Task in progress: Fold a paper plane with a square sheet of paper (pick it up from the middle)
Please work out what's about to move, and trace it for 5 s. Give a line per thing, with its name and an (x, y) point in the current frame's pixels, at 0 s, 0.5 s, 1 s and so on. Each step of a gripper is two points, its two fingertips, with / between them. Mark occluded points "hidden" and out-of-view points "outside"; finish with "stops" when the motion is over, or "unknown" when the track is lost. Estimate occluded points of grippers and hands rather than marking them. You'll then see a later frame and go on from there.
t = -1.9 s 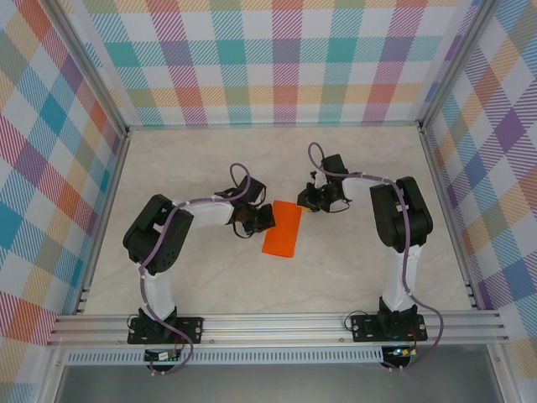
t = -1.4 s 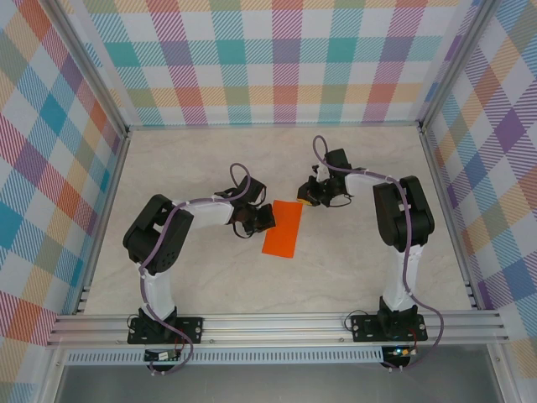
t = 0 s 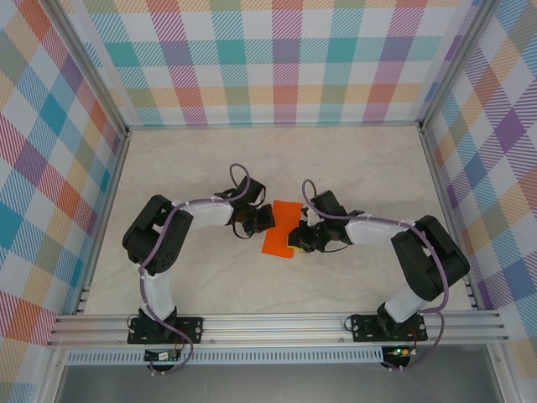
robot's left gripper: (273, 227)/(273, 227) (273, 227)/(273, 227) (273, 228)/(273, 228) (265, 228)/(266, 228) (255, 229)/(265, 225) (256, 236)/(267, 231) (260, 237)/(269, 232) (264, 236)/(271, 231) (253, 242)/(264, 235) (257, 249)/(268, 240) (259, 251)/(269, 243)
robot's right gripper: (288, 244)/(290, 245) (287, 255)/(289, 256) (296, 244)/(300, 245) (291, 231)/(295, 232) stops

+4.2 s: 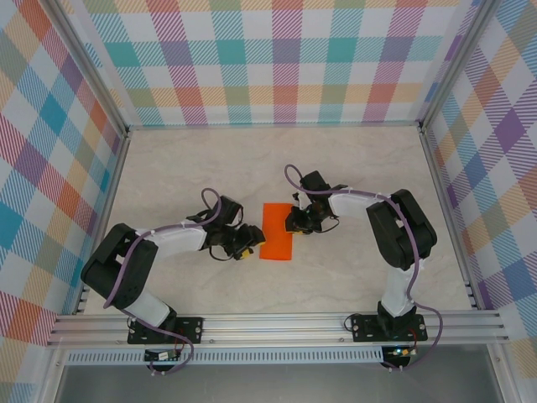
robot's left gripper: (253, 251)/(264, 243) (258, 250)/(268, 242) (260, 250)/(270, 242) (263, 247)/(272, 240) (266, 237)/(275, 229) (268, 228)/(273, 222) stops
robot's right gripper: (287, 230)/(291, 231) (287, 230)/(291, 231) (287, 231)/(291, 231) (287, 231)/(291, 232) (287, 231)/(291, 232) (285, 230)/(291, 231) (287, 220)/(301, 223) (277, 243)/(297, 238) (262, 256)/(278, 247) (263, 256)/(275, 248) (270, 251)/(273, 249)

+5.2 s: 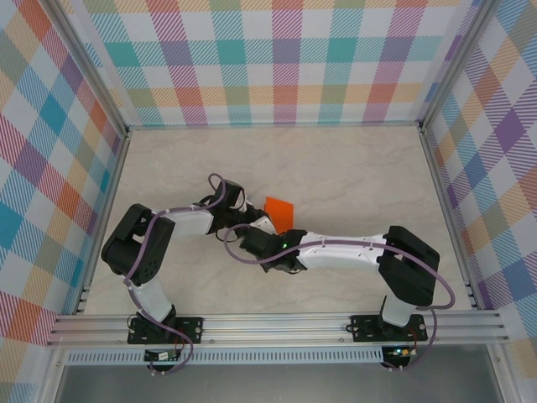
robot's left gripper: (267, 230)/(272, 225) (252, 231)/(257, 227) (264, 251)/(266, 250) (262, 253)/(263, 253) (253, 251)/(254, 251) stops
robot's right gripper: (271, 248)/(272, 248) (282, 243)/(282, 243) (284, 237)/(284, 237) (284, 239)/(284, 239) stops

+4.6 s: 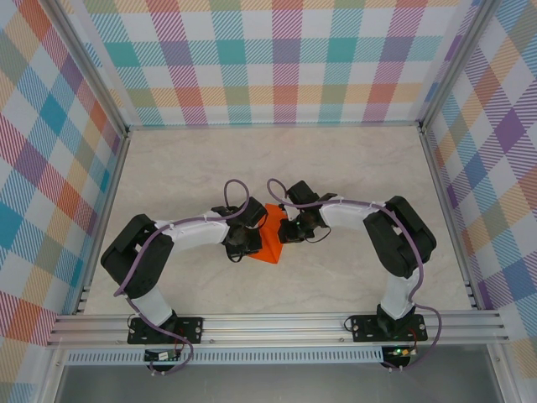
robot's left gripper: (251, 251)/(253, 251) (251, 251)/(253, 251) (251, 251)/(253, 251) (251, 251)/(253, 251) (255, 238)/(257, 238) (267, 221)/(267, 221) (268, 225)/(268, 225) (267, 231)/(267, 231) stops
robot's right gripper: (281, 240)/(282, 240) (281, 240)/(282, 240) (281, 240)/(282, 240) (281, 240)/(282, 240) (282, 240)/(282, 240) (282, 240)/(282, 240) (282, 240)/(282, 240) (281, 240)/(282, 240) (281, 235)/(289, 234) (267, 235)/(267, 235) (265, 245)/(265, 245)

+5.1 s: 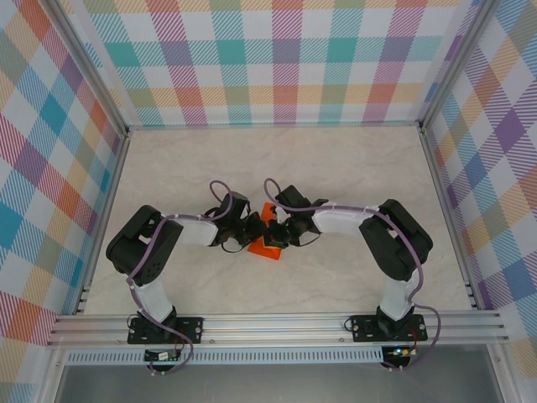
robot's right gripper: (265, 246)/(265, 246) (268, 251)/(268, 251) (268, 251)/(268, 251) (266, 253)/(267, 253) (271, 257)/(272, 257) (271, 258)/(273, 258) (273, 261)/(275, 261) (277, 264)/(278, 264) (271, 255)/(272, 256) (275, 259)/(277, 260) (278, 256)/(280, 257)

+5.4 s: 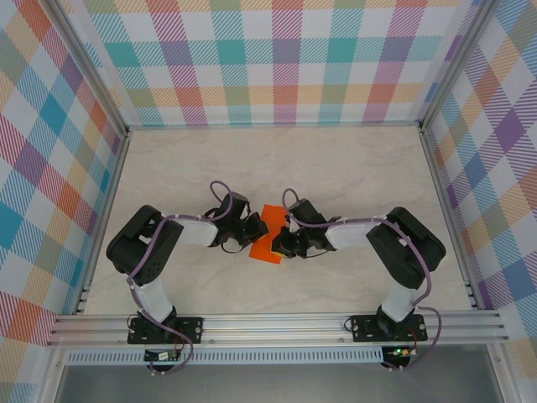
robot's left gripper: (268, 232)/(268, 232) (268, 233)/(268, 233) (272, 234)/(272, 234) (269, 241)/(269, 241) (268, 240)/(268, 240) (263, 235)/(263, 235) (253, 225)/(253, 225) (264, 224)/(264, 224) (262, 233)/(262, 233) stops
robot's right gripper: (271, 251)/(273, 251) (273, 253)/(274, 253) (273, 253)/(274, 254) (273, 253)/(274, 254) (274, 253)/(274, 254) (273, 253)/(274, 254) (273, 253)/(274, 254) (273, 253)/(274, 254) (273, 253)/(274, 253) (262, 242)/(263, 242) (265, 246)/(266, 247)

